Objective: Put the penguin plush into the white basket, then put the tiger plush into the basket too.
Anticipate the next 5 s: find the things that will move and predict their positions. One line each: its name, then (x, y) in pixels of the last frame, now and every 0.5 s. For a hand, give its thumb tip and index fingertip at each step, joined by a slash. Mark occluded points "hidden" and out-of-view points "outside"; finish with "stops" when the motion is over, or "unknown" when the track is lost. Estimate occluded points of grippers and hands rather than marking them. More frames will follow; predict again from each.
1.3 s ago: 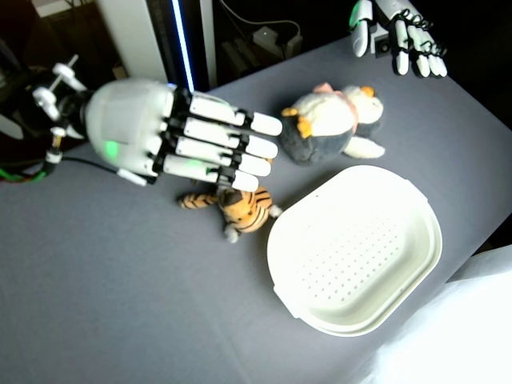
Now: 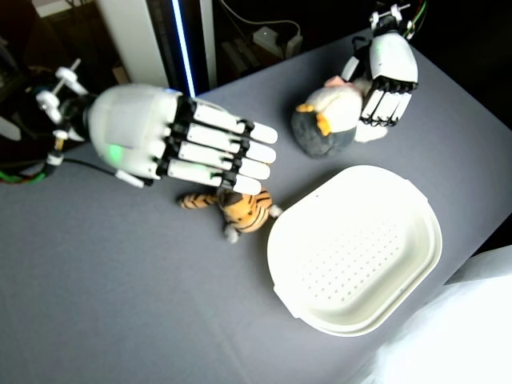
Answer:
grey and white penguin plush: (338, 116) (378, 95) (420, 148) (421, 155) (421, 162) (422, 169) stops
orange striped tiger plush: (232, 183) (232, 183) (232, 183) (232, 183) (232, 183) (232, 183) (234, 184) (222, 186) (271, 174) (305, 214) (338, 254)
left robot hand: (225, 115)/(276, 136) (224, 118)/(278, 137) (225, 119)/(274, 142) (220, 112)/(266, 131) (216, 105)/(259, 119) (211, 98)/(252, 107) (218, 134)/(260, 142) (208, 150)/(239, 157) (260, 120)/(301, 118) (279, 118)/(344, 125) (298, 116)/(386, 131)
right robot hand: (344, 81)/(364, 118) (373, 61)/(409, 89) (417, 98)/(464, 136) (393, 99)/(449, 123) (369, 101)/(434, 110) (345, 102)/(418, 97) (338, 78)/(430, 50) (342, 80)/(434, 52) (341, 79)/(434, 50) (348, 70)/(454, 34) (355, 60)/(474, 18)

